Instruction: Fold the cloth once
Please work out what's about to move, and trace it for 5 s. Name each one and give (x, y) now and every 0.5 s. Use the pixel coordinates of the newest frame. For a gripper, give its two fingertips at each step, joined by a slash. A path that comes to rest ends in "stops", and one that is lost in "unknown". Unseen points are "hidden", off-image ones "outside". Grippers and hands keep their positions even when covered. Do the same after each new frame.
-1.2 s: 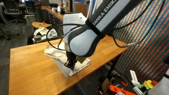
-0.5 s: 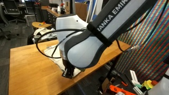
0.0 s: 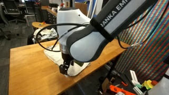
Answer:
gripper: (72, 66)/(66, 74) (70, 53)/(63, 61) (68, 50)/(60, 56) (65, 52)/(56, 56) (63, 50)/(54, 54) (63, 50)/(54, 53) (64, 50)/(55, 53) (66, 49)/(58, 51) (66, 49)/(58, 51) (65, 48)/(56, 51) (66, 46)/(57, 50)

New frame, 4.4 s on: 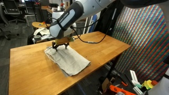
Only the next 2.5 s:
gripper: (66, 49)/(57, 51) (65, 47)/(56, 50) (72, 45)/(64, 49) (81, 40)/(73, 44) (84, 41)/(76, 45) (79, 43)/(72, 47)

